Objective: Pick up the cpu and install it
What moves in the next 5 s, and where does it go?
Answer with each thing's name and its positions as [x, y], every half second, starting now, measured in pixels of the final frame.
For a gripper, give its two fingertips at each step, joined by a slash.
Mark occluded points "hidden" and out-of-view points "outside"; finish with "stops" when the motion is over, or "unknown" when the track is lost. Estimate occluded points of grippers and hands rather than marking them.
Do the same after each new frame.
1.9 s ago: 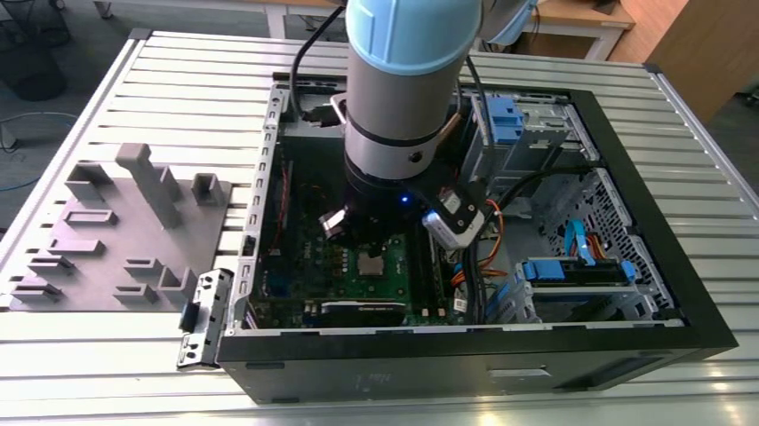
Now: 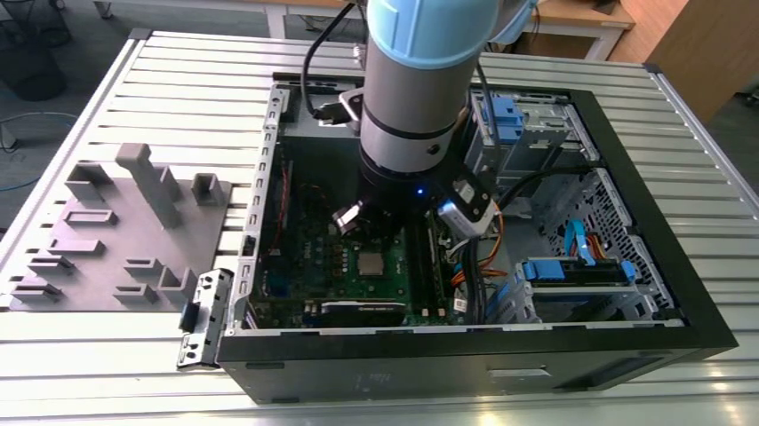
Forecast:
gripper: [387, 249]/[387, 249] [391, 245]/[390, 245] [394, 244]/[394, 245] [394, 245]/[394, 245] [394, 245]/[394, 245] [394, 244]/[394, 244] [398, 242]/[398, 242] [405, 240]/[405, 240] [406, 234]/[405, 234] [406, 229]/[405, 229] [405, 226]/[405, 226]

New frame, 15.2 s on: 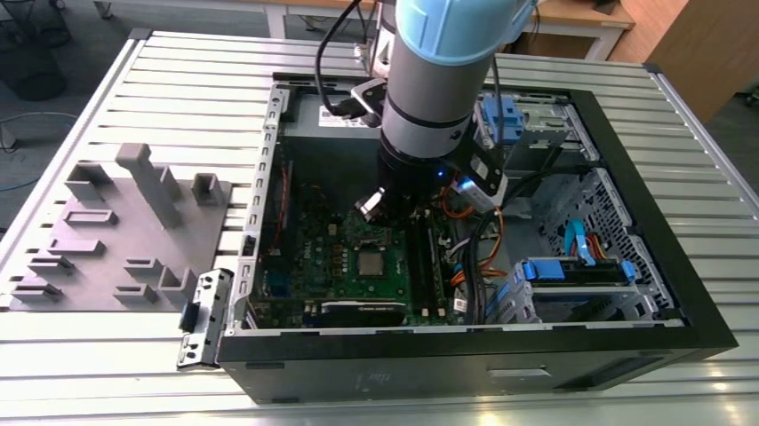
metal CPU socket load plate: [369, 231] [369, 233] [369, 236] [369, 239] [369, 247] [369, 254] [370, 262] stops
gripper: [400, 229]/[400, 230] [400, 232]/[400, 232] [401, 236]/[400, 236] [401, 240]/[401, 240] [402, 244]/[401, 245] [404, 247]/[404, 247] [411, 247]/[411, 247] stops

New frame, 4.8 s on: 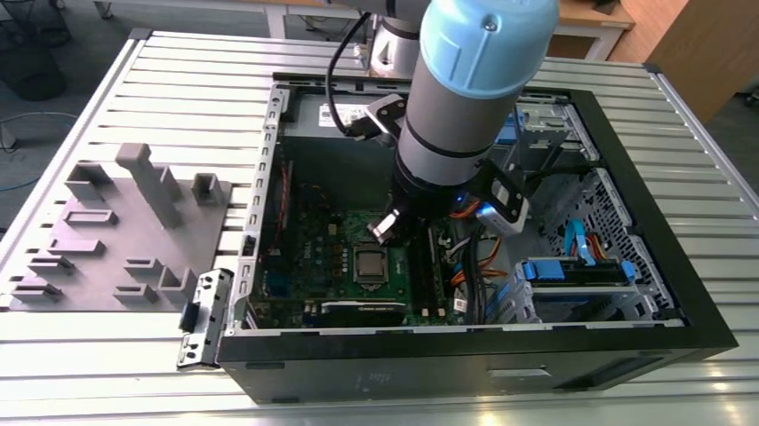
gripper: [412, 246]/[412, 246] [412, 246]/[412, 247] [412, 251]/[411, 251] [406, 254]/[406, 255] [398, 255]/[397, 256] [390, 256]/[390, 256] stops

